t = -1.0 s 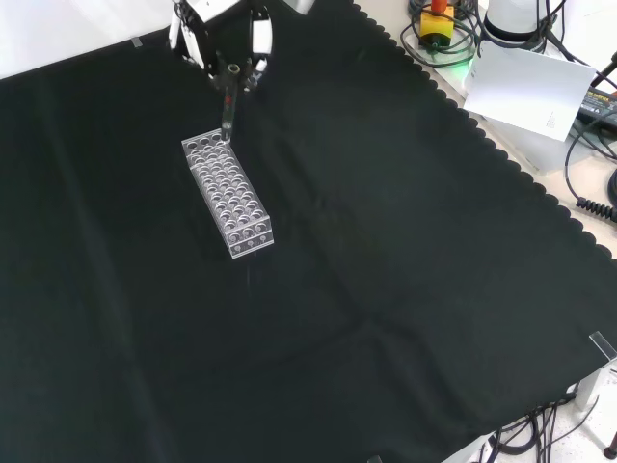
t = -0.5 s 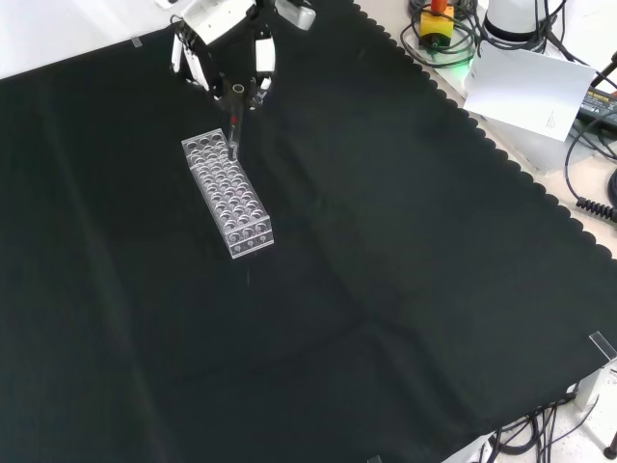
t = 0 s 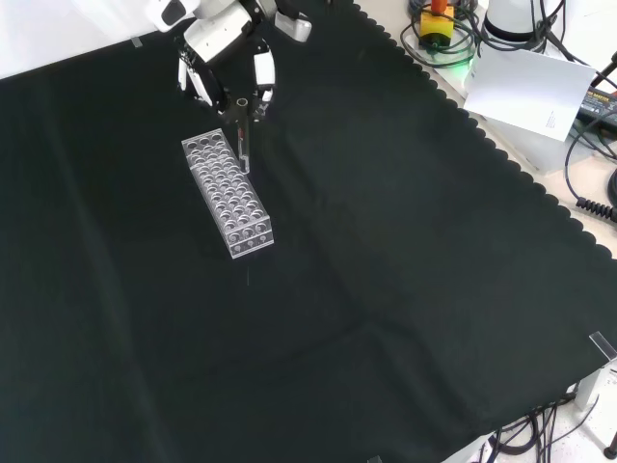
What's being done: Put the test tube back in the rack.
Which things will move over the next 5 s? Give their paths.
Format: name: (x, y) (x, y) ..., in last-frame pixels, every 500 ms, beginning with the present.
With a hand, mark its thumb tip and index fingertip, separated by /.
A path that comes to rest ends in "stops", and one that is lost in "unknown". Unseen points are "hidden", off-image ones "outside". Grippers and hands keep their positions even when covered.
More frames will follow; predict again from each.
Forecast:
clear test tube: (243, 137) (249, 147) (250, 156) (244, 160) (240, 163) (241, 167) (244, 171) (247, 177) (251, 185) (256, 193) (256, 195)
white and black robot hand: (253, 118)/(231, 116) (257, 128)/(236, 126) (255, 140)/(234, 139) (249, 143)/(229, 143) (244, 146)/(224, 147) (245, 150)/(225, 151) (248, 155)/(228, 155) (251, 161)/(232, 161) (256, 169)/(237, 169) (260, 177)/(242, 178) (260, 174)/(230, 179)

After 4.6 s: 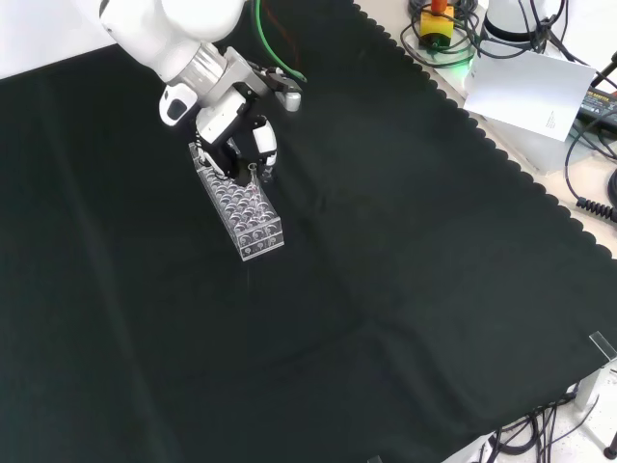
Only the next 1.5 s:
white and black robot hand: (261, 178)/(243, 179) (259, 173)/(227, 179) (257, 168)/(211, 179) (255, 163)/(196, 178)

